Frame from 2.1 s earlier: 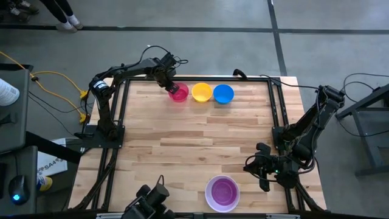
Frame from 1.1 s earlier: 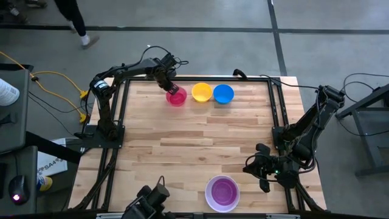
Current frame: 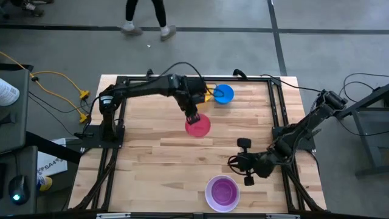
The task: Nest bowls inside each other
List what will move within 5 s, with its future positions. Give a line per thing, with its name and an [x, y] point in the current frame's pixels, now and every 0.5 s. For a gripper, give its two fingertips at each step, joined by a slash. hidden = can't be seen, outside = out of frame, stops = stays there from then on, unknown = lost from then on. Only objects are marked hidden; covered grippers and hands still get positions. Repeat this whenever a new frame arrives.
pink bowl: [198, 125] [199, 140] [200, 147] [200, 149] [199, 151] [199, 152] [201, 154] [200, 158] [199, 161] [199, 164] [199, 165]
robot's left gripper: [194, 114]/[194, 114] [197, 129]/[197, 129] [201, 137]/[201, 137] [200, 137]/[200, 137] [198, 139]/[198, 139] [196, 140]/[196, 140] [198, 142]/[198, 142] [198, 146]/[198, 146] [200, 149]/[200, 149] [198, 153]/[198, 153] [201, 153]/[201, 153]
robot's right gripper: [228, 165]/[228, 164] [218, 161]/[218, 160] [216, 162]/[216, 161] [216, 161]/[216, 161] [214, 165]/[214, 164] [212, 167]/[211, 166] [211, 166]/[209, 162] [212, 168]/[210, 164] [214, 171]/[212, 168] stops

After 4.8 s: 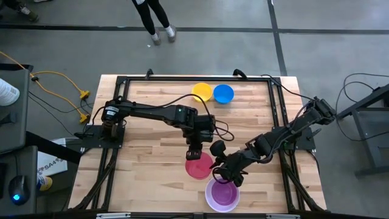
pink bowl: [199, 165] [199, 165] [199, 166] [199, 168] [198, 168] [199, 169] [200, 169] [202, 169] [205, 171] [215, 171] [225, 191]
robot's left gripper: [200, 153]/[200, 153] [201, 153]/[201, 153] [201, 154]/[201, 154] [200, 155]/[200, 155] [200, 156]/[200, 156] [201, 158]/[201, 158] [201, 158]/[201, 158] [203, 157]/[202, 160] [203, 153]/[201, 158] [197, 138]/[196, 142] [197, 129]/[197, 134]
robot's right gripper: [213, 173]/[211, 169] [213, 174]/[210, 170] [212, 175]/[210, 173] [211, 176]/[210, 175] [211, 177]/[209, 174] [210, 176]/[208, 173] [210, 175]/[210, 175] [212, 178]/[212, 178] [215, 180]/[215, 180] [222, 182]/[222, 182] [235, 200]/[235, 200]

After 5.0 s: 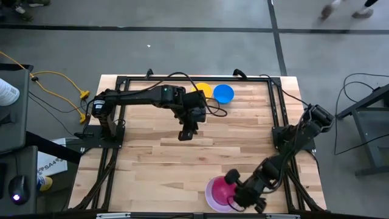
robot's left gripper: [197, 129]/[197, 134] [200, 129]/[200, 133] [200, 129]/[200, 134] [200, 129]/[200, 134] [200, 130]/[200, 134] [200, 130]/[200, 134] [200, 130]/[199, 134] [200, 124]/[200, 128] [198, 118]/[197, 122] [197, 105]/[196, 109] [193, 95]/[192, 99]
robot's right gripper: [235, 200]/[235, 200] [240, 202]/[240, 202] [237, 200]/[237, 200] [235, 201]/[235, 201] [233, 199]/[232, 199] [232, 202]/[232, 201] [227, 196]/[227, 195] [240, 176]/[240, 175] [250, 175]/[250, 174] [252, 177]/[252, 177] [253, 178]/[253, 177]

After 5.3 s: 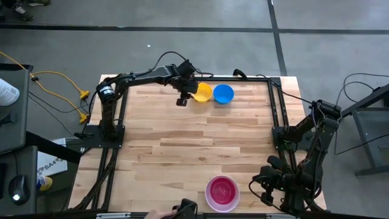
yellow bowl: [202, 92] [202, 92] [201, 92] [200, 90] [202, 97] [208, 122] [214, 153] [210, 170] [208, 172] [207, 175] [207, 178]
robot's left gripper: [194, 93]/[193, 97] [195, 97]/[194, 101] [196, 97]/[195, 101] [196, 97]/[196, 97] [198, 101]/[198, 101] [204, 127]/[204, 127] [205, 162]/[205, 162] [200, 180]/[200, 180] [198, 184]/[198, 184] stops
robot's right gripper: [252, 178]/[253, 177] [252, 179]/[252, 178] [252, 179]/[252, 179] [252, 180]/[252, 179] [252, 180]/[252, 180] [258, 186]/[258, 186] [257, 189]/[257, 188] [236, 196]/[235, 195] [227, 189]/[227, 189] [225, 186]/[224, 184] [222, 185]/[220, 182]

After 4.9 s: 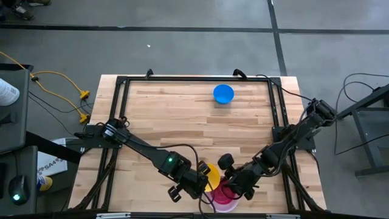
yellow bowl: [207, 177] [208, 183] [209, 188] [210, 192] [211, 197] [211, 199] [211, 200] [210, 204] [210, 209] [209, 211] [208, 213]
robot's left gripper: [197, 187]/[197, 187] [197, 192]/[197, 192] [196, 194]/[196, 194] [198, 197]/[198, 197] [198, 201]/[198, 201] [198, 202]/[198, 202] [198, 202]/[198, 202] [197, 204]/[197, 204] [196, 208]/[196, 208] [195, 210]/[195, 210] [194, 211]/[194, 211]
robot's right gripper: [222, 185]/[220, 182] [224, 189]/[222, 186] [225, 192]/[223, 190] [226, 197]/[224, 195] [227, 200]/[224, 198] [226, 200]/[226, 200] [227, 202]/[226, 201] [229, 205]/[226, 204] [229, 209]/[226, 208] [226, 208]/[224, 208] [225, 208]/[223, 208]

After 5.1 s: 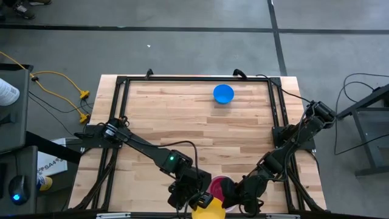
yellow bowl: [208, 213] [210, 214] [210, 211] [212, 207] [214, 203] [217, 198] [217, 192] stops
robot's left gripper: [194, 211]/[194, 211] [195, 212]/[194, 211] [195, 209]/[193, 208] [196, 202]/[194, 201] [205, 196]/[203, 195] [210, 186]/[208, 186] [210, 180]/[208, 180] [210, 180]/[208, 181] [207, 185]/[205, 186] stops
robot's right gripper: [225, 208]/[224, 208] [225, 208]/[225, 208] [225, 207]/[225, 207] [226, 205]/[226, 205] [229, 205]/[229, 205] [226, 199]/[226, 199] [226, 194]/[226, 194] stops

